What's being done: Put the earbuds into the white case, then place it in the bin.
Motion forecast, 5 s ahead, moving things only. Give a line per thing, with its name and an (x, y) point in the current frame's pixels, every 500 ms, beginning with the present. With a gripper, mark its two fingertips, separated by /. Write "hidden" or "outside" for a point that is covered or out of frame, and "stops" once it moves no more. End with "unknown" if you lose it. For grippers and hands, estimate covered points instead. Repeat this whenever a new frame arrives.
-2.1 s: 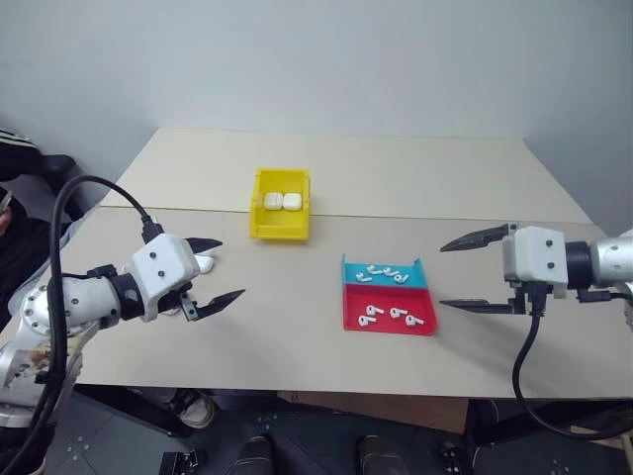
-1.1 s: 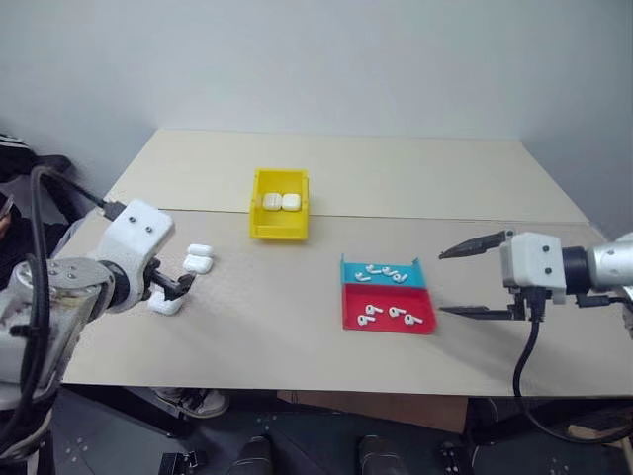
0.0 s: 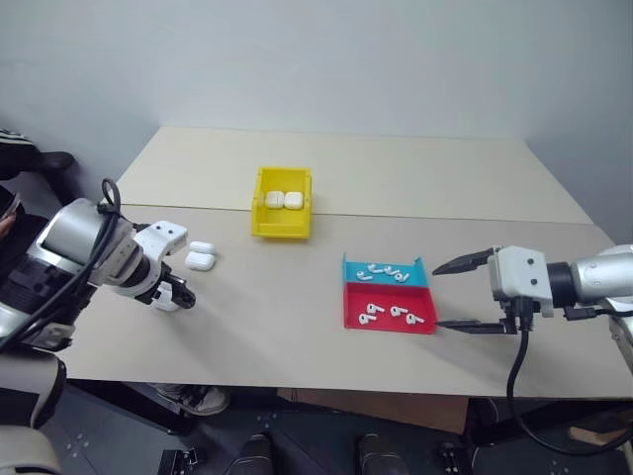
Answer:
white earbud charging case: (168, 298) (168, 298) (168, 298) (168, 297) (200, 283) (266, 267) (303, 277) (306, 295) stops
white earbud: (413, 320) (413, 320) (413, 320) (413, 320) (413, 320) (413, 320) (413, 320) (413, 320) (413, 320) (413, 320) (414, 307)
left gripper: (161, 287)/(193, 302) (154, 284)/(183, 297) (155, 289)/(187, 303) (154, 293)/(186, 306) (189, 280)/(214, 297) (258, 258)/(282, 287) (295, 264)/(323, 297) (299, 277)/(323, 317) stops
right gripper: (431, 273)/(433, 324) (429, 275)/(431, 325) (430, 276)/(431, 326) (431, 277)/(431, 327) (436, 270)/(437, 321) (439, 268)/(442, 318) (426, 287)/(432, 329) (415, 301)/(418, 325) (412, 308)/(414, 324) (411, 312)/(412, 324) (412, 302)/(412, 311)

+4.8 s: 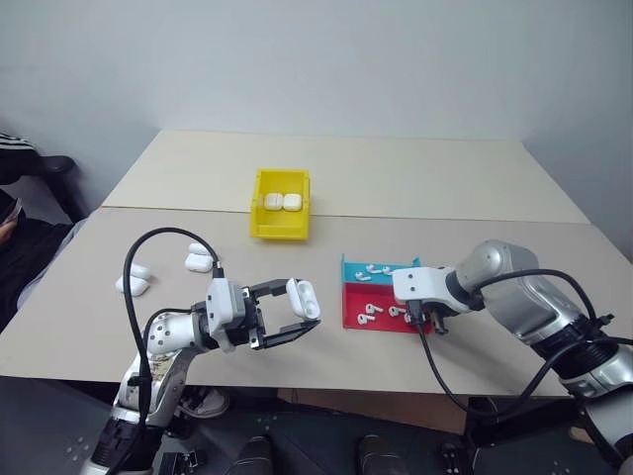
white earbud charging case: (303, 299) (306, 288) (317, 272) (330, 277) (335, 280) (337, 281) (332, 292) (323, 308) (321, 325) (323, 332) (323, 334)
white earbud: (413, 320) (416, 288) (400, 248) (371, 238) (349, 249) (344, 260) (336, 274) (326, 294) (323, 313) (323, 319) (323, 322)
left gripper: (297, 281)/(320, 321) (300, 270)/(325, 309) (310, 254)/(337, 297) (325, 254)/(350, 309) (330, 256)/(354, 313) (331, 257)/(355, 314) (327, 269)/(349, 322) (319, 287)/(339, 334) (317, 305)/(336, 348) (318, 312)/(339, 354) (318, 315)/(339, 357)
right gripper: (410, 315)/(411, 324) (414, 282)/(414, 293) (397, 241)/(396, 256) (363, 229)/(364, 250) (341, 238)/(343, 259) (336, 248)/(339, 271) (351, 247)/(356, 273) (378, 246)/(386, 272) (393, 249)/(405, 274) (389, 259)/(402, 281) (386, 266)/(398, 283)

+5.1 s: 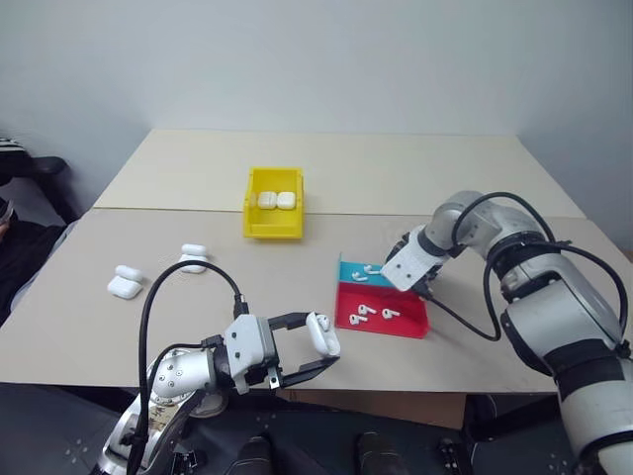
white earbud charging case: (323, 334) (323, 334) (324, 332) (325, 334) (325, 334) (325, 334) (326, 336) (327, 325) (331, 287) (342, 269) (345, 274)
white earbud: (323, 323) (323, 323) (324, 321) (325, 323) (325, 323) (325, 323) (326, 324) (328, 313) (332, 276) (344, 257) (349, 262)
white earbud: hidden hidden hidden hidden hidden hidden hidden hidden (392, 183) (401, 195) (372, 256)
left gripper: (318, 316)/(339, 357) (318, 316)/(339, 357) (319, 314)/(340, 354) (320, 316)/(342, 356) (320, 316)/(342, 356) (320, 316)/(342, 356) (321, 317)/(342, 357) (322, 305)/(342, 347) (325, 268)/(346, 309) (335, 249)/(357, 294) (340, 253)/(361, 304)
right gripper: (386, 267)/(398, 283) (387, 272)/(396, 283) (386, 271)/(395, 283) (386, 272)/(395, 283) (388, 274)/(394, 282) (388, 274)/(394, 282) (386, 269)/(392, 278) (387, 246)/(391, 256) (389, 196)/(387, 210) (400, 186)/(394, 203) (371, 246)/(367, 264)

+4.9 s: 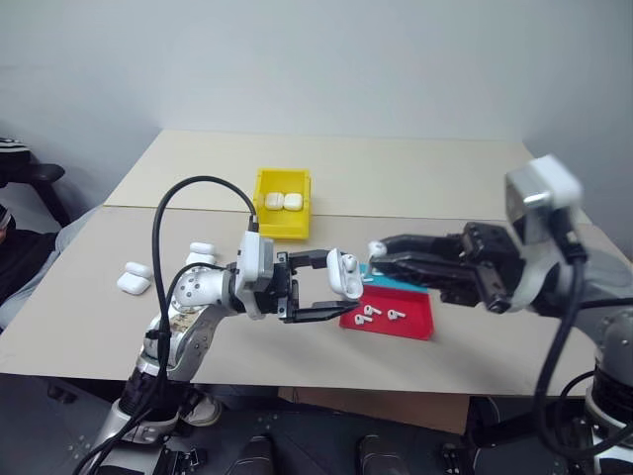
white earbud charging case: (344, 274) (347, 274) (348, 274) (347, 274) (347, 280) (356, 283) (364, 286) (364, 283) (314, 165) (297, 186) (293, 205)
white earbud: (375, 253) (361, 266) (356, 275) (355, 283) (354, 290) (363, 292) hidden hidden hidden hidden hidden
left gripper: (339, 253)/(360, 304) (341, 253)/(363, 304) (343, 253)/(365, 305) (342, 254)/(363, 306) (342, 259)/(361, 309) (349, 259)/(370, 309) (356, 262)/(376, 312) (357, 259)/(373, 306) (301, 154)/(328, 178) (285, 182)/(311, 189) (273, 220)/(296, 237)
right gripper: (374, 243)/(370, 261) (360, 256)/(356, 274) (356, 264)/(352, 283) (351, 269)/(350, 302) (375, 235)/(374, 262) (345, 253)/(344, 264) (331, 274)/(331, 279) (347, 263)/(348, 267) (380, 219)/(380, 223) (384, 219)/(385, 223) (405, 250)/(406, 254)

